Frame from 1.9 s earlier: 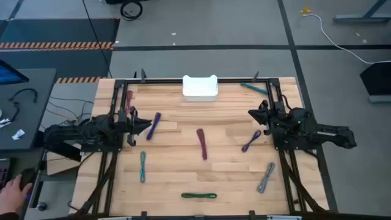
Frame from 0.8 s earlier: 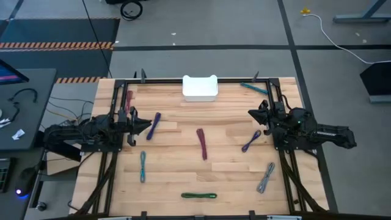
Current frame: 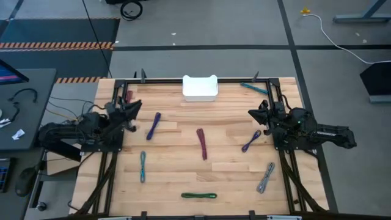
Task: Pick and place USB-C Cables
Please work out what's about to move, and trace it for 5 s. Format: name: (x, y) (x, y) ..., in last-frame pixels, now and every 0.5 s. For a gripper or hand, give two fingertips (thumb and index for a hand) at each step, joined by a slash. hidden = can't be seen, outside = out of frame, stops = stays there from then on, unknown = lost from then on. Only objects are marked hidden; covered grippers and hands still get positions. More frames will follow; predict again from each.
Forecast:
dark blue bundled cable: (153, 126) (153, 126) (154, 126) (155, 126) (169, 114) (205, 74) (201, 81) (201, 84) (201, 87) (200, 89) hidden
hand on the left: outside outside outside outside outside (188, 216)/(185, 213) (182, 206)/(183, 198) (182, 204)/(184, 194) (182, 203)/(185, 191) (181, 204)/(184, 189) outside
robot's left gripper: (142, 100)/(143, 102) (151, 104)/(152, 105) (151, 123)/(159, 125) (154, 126)/(159, 129) (170, 111)/(171, 112) (207, 73)/(207, 74) (202, 82)/(202, 83) (200, 83)/(200, 85) (199, 86)/(199, 89) (197, 70)/(198, 77) (204, 78)/(204, 84)

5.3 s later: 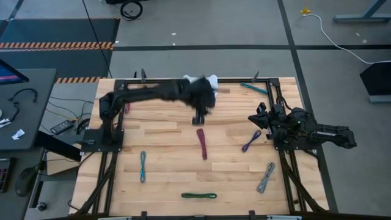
maroon bundled cable: (202, 144) (202, 144) (202, 144) (203, 137) (204, 129) (205, 121) (203, 110) (201, 98) (200, 90) stops
robot's left gripper: (212, 110)/(211, 114) (199, 144)/(196, 147) (208, 143)/(202, 149) (206, 140)/(200, 145) (201, 143)/(200, 144) (203, 115)/(203, 116) (199, 71)/(199, 72) (199, 85)/(199, 86) (197, 88)/(197, 90) (196, 77)/(197, 84) (192, 98)/(192, 102)

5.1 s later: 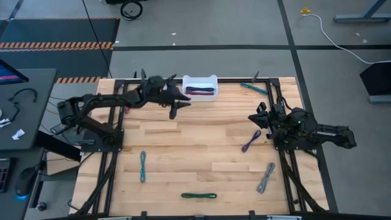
purple bundled cable: (251, 141) (251, 141) (251, 141) (251, 141) (251, 141) (251, 142) (254, 145) (231, 143) (208, 117) (203, 118) (202, 112)
robot's left gripper: (191, 100)/(191, 104) (190, 108)/(190, 113) (190, 109)/(190, 113) (190, 109)/(190, 113) (190, 110)/(190, 114) (189, 110)/(189, 114) (189, 111)/(189, 115) (190, 113)/(190, 117) (198, 114)/(198, 119) (202, 117)/(200, 129) (204, 118)/(203, 123)
robot's right gripper: (248, 117)/(248, 117) (259, 112)/(259, 111) (245, 126)/(245, 126) (240, 134)/(240, 134) (243, 143)/(243, 137) (248, 151)/(246, 143) (249, 150)/(248, 147) (217, 143)/(217, 143) (206, 117)/(206, 117) (201, 118)/(201, 117) (201, 117)/(201, 117)

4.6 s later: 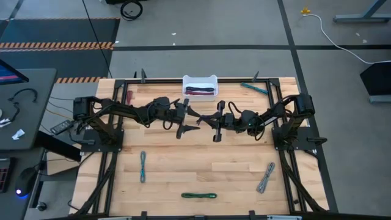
purple bundled cable: (202, 119) (201, 110) (201, 102) (204, 82) (204, 85) (202, 89) stops
hand on the left: outside outside outside outside (186, 206)/(189, 199) (183, 206)/(186, 198) (180, 206)/(183, 197) (171, 211)/(176, 201) outside outside outside
robot's left gripper: (203, 117)/(201, 128) (204, 119)/(204, 121) (198, 105)/(198, 106) (210, 81)/(210, 81) (205, 86)/(204, 87) (201, 90)/(201, 92) (201, 87)/(200, 93) (198, 77)/(198, 84) (211, 98)/(210, 101) (190, 99)/(190, 100) (169, 108)/(169, 109)
robot's right gripper: (201, 117)/(201, 117) (201, 117)/(201, 117) (205, 120)/(206, 113) (213, 130)/(213, 123) (213, 130)/(214, 124) (213, 130)/(214, 124) (213, 130)/(214, 124) (213, 129)/(214, 123) (220, 134)/(220, 128) (223, 138)/(223, 132) (214, 153)/(213, 147)

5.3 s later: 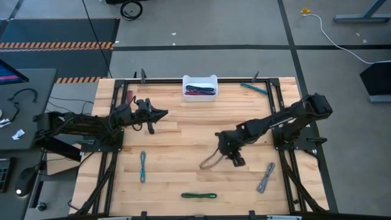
grey bundled cable: (266, 178) (266, 178) (266, 178) (260, 174) (246, 165) (220, 143) (199, 126) (197, 125) (194, 122) (199, 97) (199, 89)
robot's left gripper: (168, 112)/(168, 113) (169, 117)/(169, 118) (169, 117)/(169, 117) (169, 117)/(169, 117) (170, 118)/(170, 119) (175, 127)/(175, 129) (191, 124)/(191, 135) (199, 125)/(199, 130) (195, 120)/(195, 122) (193, 95)/(193, 97) (197, 88)/(197, 89)
robot's right gripper: (227, 160)/(225, 155) (265, 187)/(262, 178) (272, 186)/(265, 175) (269, 182)/(265, 176) (246, 166)/(246, 165) (211, 135)/(211, 135) (194, 127)/(194, 126) (194, 127)/(194, 126) (204, 128)/(204, 120) (214, 133)/(214, 124) (220, 135)/(220, 127)

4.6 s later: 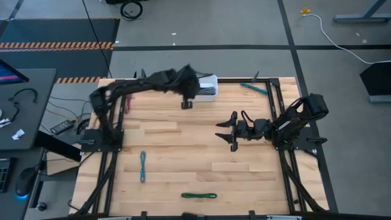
teal bundled cable: (254, 88) (254, 88) (254, 88) (254, 88) (254, 88) (254, 88) (254, 88) (254, 88) (254, 88) (246, 91) (235, 94)
hand on the left: outside outside (175, 205)/(181, 195) (168, 208)/(176, 196) (159, 214)/(164, 204) outside outside outside outside outside outside
robot's left gripper: (195, 93)/(195, 94) (195, 88)/(195, 89) (195, 86)/(195, 89) (195, 80)/(195, 87) (192, 82)/(192, 86) (191, 102)/(191, 103) (189, 125)/(189, 127) (177, 128)/(177, 129) (176, 128)/(176, 129) (176, 130)/(176, 131) (176, 132)/(176, 132)
robot's right gripper: (215, 133)/(216, 125) (219, 135)/(220, 127) (219, 134)/(220, 126) (219, 138)/(219, 130) (222, 150)/(220, 142) (235, 143)/(237, 137) (246, 121)/(249, 116) (249, 98)/(254, 94) (250, 92)/(255, 86) (251, 92)/(251, 92) (233, 93)/(234, 93)

